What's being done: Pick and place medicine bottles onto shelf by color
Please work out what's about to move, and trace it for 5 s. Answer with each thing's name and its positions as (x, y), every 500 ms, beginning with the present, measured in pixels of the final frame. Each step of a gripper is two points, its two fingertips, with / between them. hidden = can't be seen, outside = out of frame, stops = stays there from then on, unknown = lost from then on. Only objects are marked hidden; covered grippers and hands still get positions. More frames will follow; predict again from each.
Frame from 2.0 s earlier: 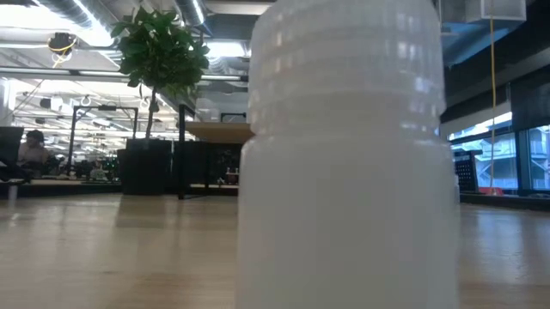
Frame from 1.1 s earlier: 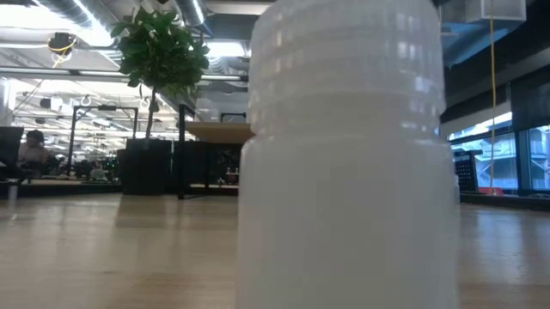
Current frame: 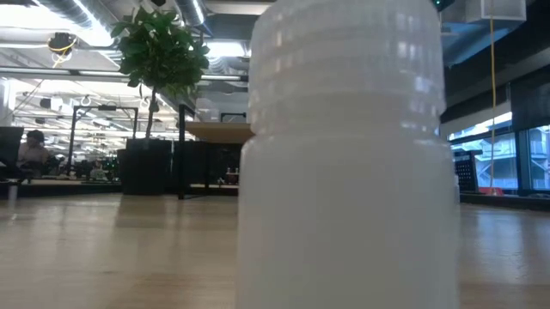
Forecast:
robot's left gripper: (164, 6)/outside (164, 6)/outside (163, 6)/outside (162, 7)/outside (162, 7)/outside (161, 8)/(182, 0) (177, 12)/(200, 10) (223, 12)/(239, 5) (246, 38)/(244, 38) (258, 76)/(251, 79) (253, 95)/(246, 100)
robot's right gripper: (318, 99)/(322, 98) (318, 99)/(322, 98) (317, 99)/(323, 98) (319, 100)/(327, 98) (318, 98)/(327, 96) (324, 69)/(331, 68) (330, 35)/(330, 34) (333, 25)/(331, 26) (341, 37)/(338, 38) stops

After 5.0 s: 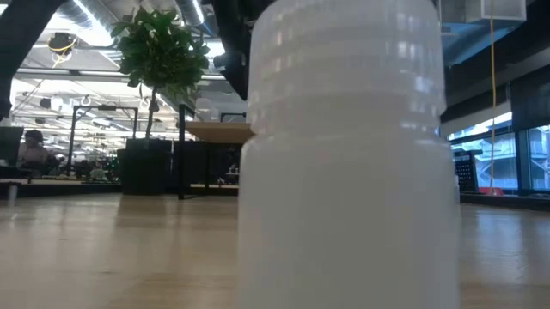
robot's left gripper: (253, 95)/(246, 100) (252, 104)/(247, 110) (259, 101)/(255, 109) (258, 102)/(254, 109) (259, 101)/(255, 109) (259, 96)/(255, 106) (249, 60)/(251, 65) (248, 20)/(243, 11) outside outside outside
robot's right gripper: (341, 37)/(339, 39) (341, 37)/(339, 39) (341, 37)/(339, 39) (341, 37)/(339, 39) (341, 37)/(339, 39) (342, 40)/(341, 41) (386, 33)/(386, 37) (425, 30)/(412, 41) (447, 14)/(417, 27) outside/(421, 1) outside/(422, 2)

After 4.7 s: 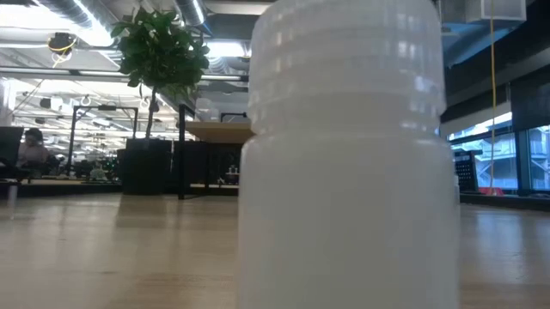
white plastic medicine bottle: (348, 170) (348, 170) (348, 170) (348, 170) (348, 170) (348, 170) (348, 170) (347, 170) (344, 171) (358, 161) (418, 95)
robot's left gripper: outside (332, 4)/outside (324, 8)/outside (322, 61)/outside (314, 177)/(376, 162) (352, 149)/(479, 98) (341, 150)/(475, 82) (334, 156)/(422, 109) (334, 158)/(396, 120) (343, 151)/(379, 127) (415, 28)/outside

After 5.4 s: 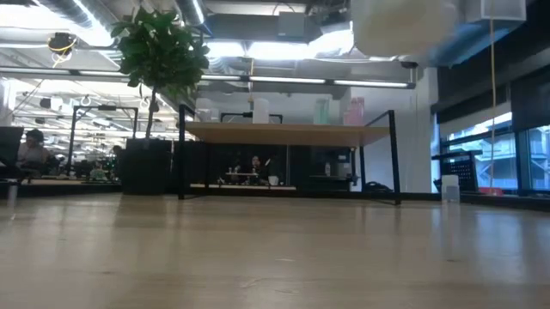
white plastic medicine bottle: (404, 10) (313, 15) (282, 22) (264, 39) (248, 52) (231, 50) (247, 71) (257, 88) (261, 95) (261, 96) (259, 106)
robot's left gripper: outside outside (279, 8)/(287, 1) (266, 36)/(271, 33) (252, 57)/(256, 58) (214, 37)/(219, 36) (251, 58)/(256, 56) (258, 92)/(262, 91) (264, 89)/(268, 88) (263, 90)/(267, 88) (260, 102)/(264, 101)
robot's right gripper: outside outside outside outside outside/(382, 5) (381, 7)/(381, 12) (378, 12)/(379, 16) stops

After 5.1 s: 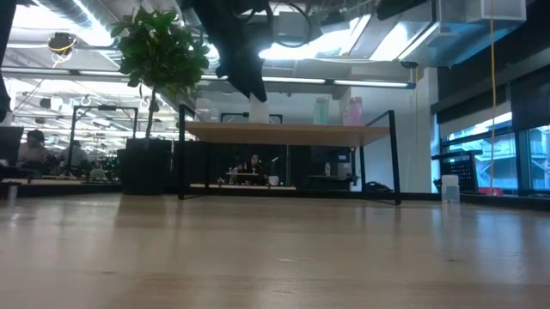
robot's left gripper: (259, 102)/(264, 101) (259, 102)/(264, 102) (261, 102)/(266, 100) (262, 102)/(267, 100) (260, 102)/(266, 101) (259, 102)/(269, 100) (261, 82)/(271, 82) (249, 39)/(258, 32) (227, 11)/outside outside outside
robot's right gripper: (377, 11)/(379, 16) (377, 11)/(379, 16) (377, 11)/(379, 16) (377, 11)/(379, 16) (377, 11)/(379, 16) (377, 11)/(379, 16) (377, 11)/(379, 16) (378, 9)/(378, 15) (380, 6)/(378, 15) (380, 13)/(383, 21) (429, 41)/(443, 45)

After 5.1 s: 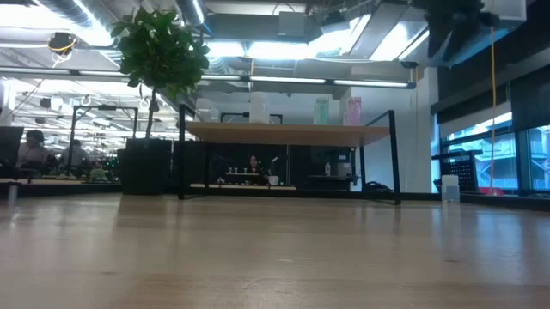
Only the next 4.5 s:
robot's right gripper: (430, 52)/(445, 55) (432, 97)/(446, 96) (440, 101)/(453, 100) (437, 102)/(451, 100) (432, 102)/(447, 101) (431, 112)/(452, 111) (424, 138)/(447, 136) (430, 159)/(454, 153) (434, 176)/(459, 165) (438, 193)/(461, 178)

